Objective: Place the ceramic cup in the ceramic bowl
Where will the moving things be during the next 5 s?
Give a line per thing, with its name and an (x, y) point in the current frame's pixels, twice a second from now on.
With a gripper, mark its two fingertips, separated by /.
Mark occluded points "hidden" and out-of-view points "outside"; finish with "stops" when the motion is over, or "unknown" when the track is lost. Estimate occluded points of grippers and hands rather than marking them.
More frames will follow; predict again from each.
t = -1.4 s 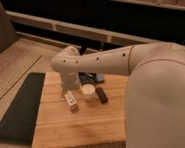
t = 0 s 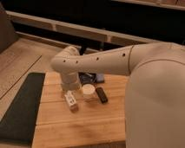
robot's right gripper: (64, 98)/(82, 96) (64, 98)/(82, 96) (64, 96)/(82, 93) (65, 80)/(82, 78) (66, 79)/(83, 77) (71, 86)/(87, 84) (71, 89)/(87, 87) (71, 89)/(87, 87) (72, 91)/(87, 89) (76, 94)/(85, 92) (80, 92)/(82, 92)

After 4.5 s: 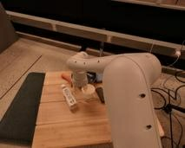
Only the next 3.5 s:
white ceramic cup: (88, 92) (87, 92) (87, 84) (91, 74) (89, 69) (84, 70) (83, 72) (84, 72)
robot's right gripper: (76, 94)/(85, 92) (80, 92)/(82, 92) (80, 84)/(81, 84) (85, 74)/(86, 74) (80, 67)/(81, 67) (74, 69)/(75, 69) (75, 72)/(78, 71) (72, 74)/(85, 71)

